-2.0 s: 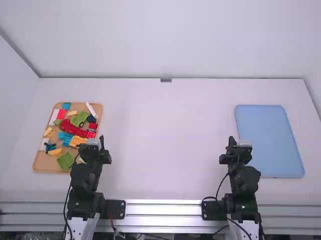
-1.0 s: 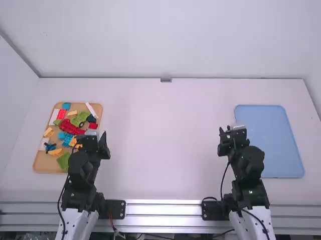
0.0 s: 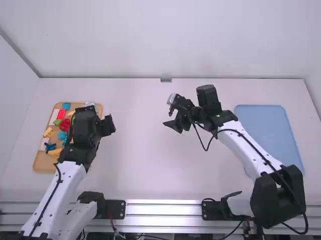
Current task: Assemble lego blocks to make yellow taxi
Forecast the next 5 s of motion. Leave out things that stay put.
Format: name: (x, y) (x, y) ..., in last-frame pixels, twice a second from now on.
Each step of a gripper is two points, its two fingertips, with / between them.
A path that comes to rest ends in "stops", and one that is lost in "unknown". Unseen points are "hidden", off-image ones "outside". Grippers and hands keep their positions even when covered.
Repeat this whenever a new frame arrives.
yellow wheeled car base: (80, 143) hidden (80, 143) (80, 143) (80, 143) (80, 143) (81, 144) (80, 142) (79, 140) (88, 133) (134, 122)
robot's left gripper: (93, 122)/(111, 117) (85, 129)/(104, 117) (57, 141)/(75, 122) (60, 145)/(74, 126) (73, 148)/(83, 130) (76, 150)/(86, 135) (78, 153)/(87, 140) (80, 154)/(90, 143) (80, 154)/(88, 146) (79, 137)/(89, 130) (133, 130)/(143, 135)
robot's right gripper: (163, 123)/(170, 106) (151, 122)/(153, 102) (150, 122)/(152, 101) (151, 120)/(154, 99) (151, 119)/(154, 98) (151, 118)/(153, 97) (151, 118)/(153, 97) (151, 118)/(153, 97) (151, 118)/(153, 97) (152, 117)/(155, 96) (165, 115)/(167, 95)

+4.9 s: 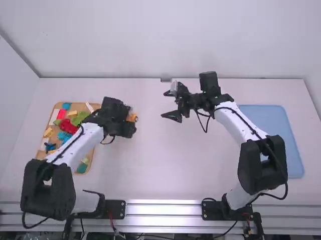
yellow wheeled car base: (128, 118) (160, 141) (161, 144) stops
robot's left gripper: (125, 128)/(136, 131) (153, 140)/(157, 150) (156, 138)/(155, 149) (156, 137)/(155, 153) (152, 132)/(153, 151) (120, 113)/(135, 124) (84, 120)/(101, 111) (63, 141)/(75, 122) (38, 148)/(50, 126) (28, 136)/(42, 116) (31, 133)/(44, 115)
robot's right gripper: (162, 115)/(164, 95) (180, 110)/(185, 93) (180, 112)/(185, 94) (177, 113)/(181, 96) (174, 114)/(178, 95) (159, 117)/(162, 98) (142, 124)/(146, 103) (142, 122)/(147, 101) (146, 116)/(151, 96) (151, 113)/(158, 94) (152, 113)/(159, 94)

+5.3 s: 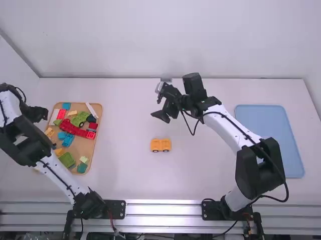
robot's left gripper: (33, 137)/(46, 120) (43, 141)/(49, 124) (52, 137)/(47, 123) (52, 135)/(42, 123) (58, 138)/(49, 128) (56, 139)/(50, 132) (51, 141)/(51, 129) (47, 138)/(52, 128) (50, 139)/(54, 131) (52, 139)/(55, 133) (52, 141)/(56, 134)

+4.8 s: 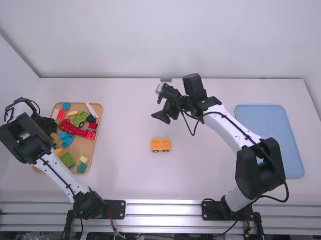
small yellow brick: (51, 136) (51, 136) (52, 136) (59, 123) (92, 102) (144, 109) (158, 111) (157, 111) (156, 109) (157, 109) (159, 110)
robot's left gripper: (52, 140)/(56, 133) (54, 140)/(56, 136) (54, 138)/(56, 134) (45, 123)/(48, 120) (99, 103)/(103, 103) (144, 109)/(148, 112) (157, 112)/(160, 115) (156, 111)/(159, 114) (155, 107)/(159, 110) (155, 108)/(159, 110) (158, 109)/(161, 112)
robot's right gripper: (152, 115)/(160, 96) (153, 115)/(160, 97) (153, 116)/(160, 97) (152, 113)/(159, 95) (161, 102)/(171, 89) (160, 111)/(166, 102) (159, 113)/(165, 106) (157, 113)/(161, 107) (158, 110)/(163, 103) (157, 113)/(160, 105) (155, 111)/(160, 103)

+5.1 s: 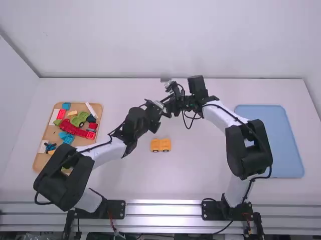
small yellow brick: (160, 110) (161, 110) (164, 109) (165, 112) (160, 114) (162, 112) (161, 107) (160, 103) (160, 102) (160, 102) (183, 101)
robot's left gripper: (159, 109)/(163, 112) (157, 108)/(161, 111) (155, 108)/(171, 119) (160, 109)/(166, 125) (161, 111)/(164, 124) (162, 113)/(164, 124) (162, 114)/(163, 119) (162, 102)/(164, 107) (162, 101)/(164, 107) (162, 101)/(164, 107) (155, 106)/(165, 118)
robot's right gripper: (154, 111)/(159, 104) (155, 109)/(158, 106) (164, 108)/(166, 105) (162, 112)/(162, 106) (158, 116)/(158, 110) (159, 115)/(159, 109) (159, 118)/(158, 105) (163, 104)/(162, 90) (159, 104)/(158, 95) (157, 103)/(157, 97) (176, 93)/(179, 89)

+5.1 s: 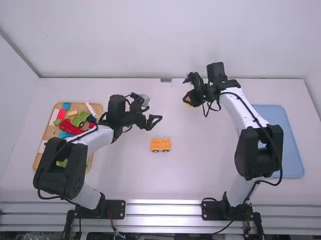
small yellow brick: (189, 101) (187, 121) (186, 141) (184, 146) (180, 143) (182, 143) (184, 144) stops
robot's left gripper: (150, 107)/(162, 117) (141, 100)/(156, 109) (141, 103)/(156, 112) stops
robot's right gripper: (184, 99)/(188, 96) (186, 122)/(191, 121) (180, 139)/(186, 139) (182, 141)/(188, 142) (178, 139)/(182, 143) (183, 136)/(186, 141) (188, 140)/(190, 145) (188, 141)/(189, 147) (186, 134)/(191, 152) (192, 127)/(194, 136) (194, 105)/(202, 117)

